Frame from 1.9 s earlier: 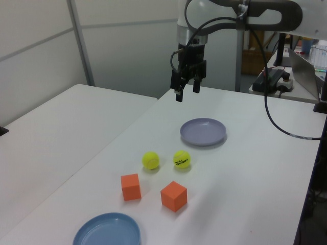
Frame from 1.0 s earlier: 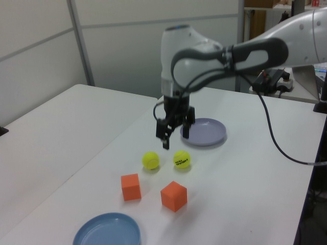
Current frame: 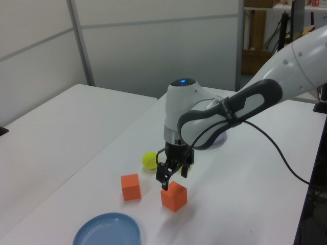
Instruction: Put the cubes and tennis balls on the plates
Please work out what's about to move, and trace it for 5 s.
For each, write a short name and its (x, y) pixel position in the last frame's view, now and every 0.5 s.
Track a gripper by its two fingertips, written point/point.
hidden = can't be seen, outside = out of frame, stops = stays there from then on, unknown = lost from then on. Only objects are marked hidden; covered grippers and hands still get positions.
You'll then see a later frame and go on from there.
orange cube: (174, 196) (174, 196) (174, 196) (163, 190) (139, 188) (119, 212) (115, 231) (118, 235) stops
gripper: (183, 177)/(165, 189) (183, 186)/(166, 198) (182, 192)/(165, 205) (170, 191)/(157, 199) (139, 182)/(125, 190) (120, 211)/(105, 222) (120, 226)/(105, 239) (125, 224)/(102, 242) (119, 193)/(94, 204) (132, 170)/(109, 178) (136, 159)/(121, 173)

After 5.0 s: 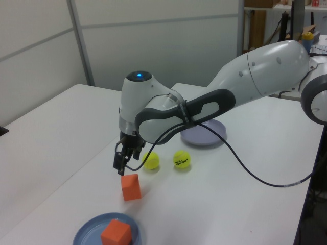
orange cube: (131, 187) (131, 187) (131, 187) (131, 187) (129, 189) (119, 182) (110, 190) (115, 212) (120, 217) (122, 218) (122, 218)
gripper: (136, 159)/(121, 173) (140, 163)/(134, 179) (142, 176)/(138, 192) (134, 171)/(129, 188) (134, 186)/(131, 199) (122, 174)/(118, 185) (115, 191)/(108, 204) (122, 208)/(115, 224) (126, 213)/(118, 230) (118, 196)/(102, 220) (139, 141)/(121, 156)

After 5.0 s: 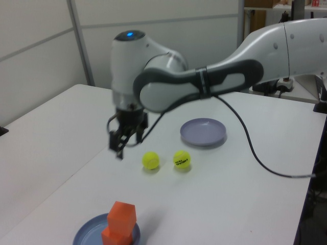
yellow tennis ball with black logo: (182, 159) (182, 159) (182, 159) (182, 159) (184, 158) (184, 141) (189, 135) (192, 134) (196, 133) (197, 134) (199, 136)
gripper: (139, 141)/(121, 156) (178, 128)/(164, 139) (190, 143)/(178, 154) (191, 145)/(179, 157) (191, 156)/(182, 166) (188, 145)/(179, 152) (200, 131)/(189, 136) (197, 130)/(185, 137) (190, 122)/(175, 129) (165, 141)/(149, 148) (158, 153)/(143, 162)

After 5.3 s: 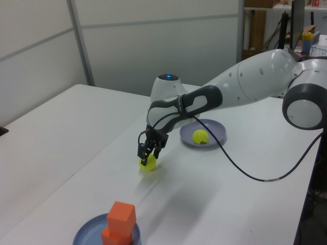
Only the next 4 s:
yellow tennis ball: (148, 162) (150, 157) (176, 119) (192, 120) (194, 123) (205, 124) (215, 125) stops
gripper: (156, 158)/(144, 164) (158, 152)/(148, 158) (185, 116)/(174, 120) (199, 118)/(188, 122) (201, 108)/(185, 114) (193, 93)/(177, 99) (191, 100)/(176, 109) stops

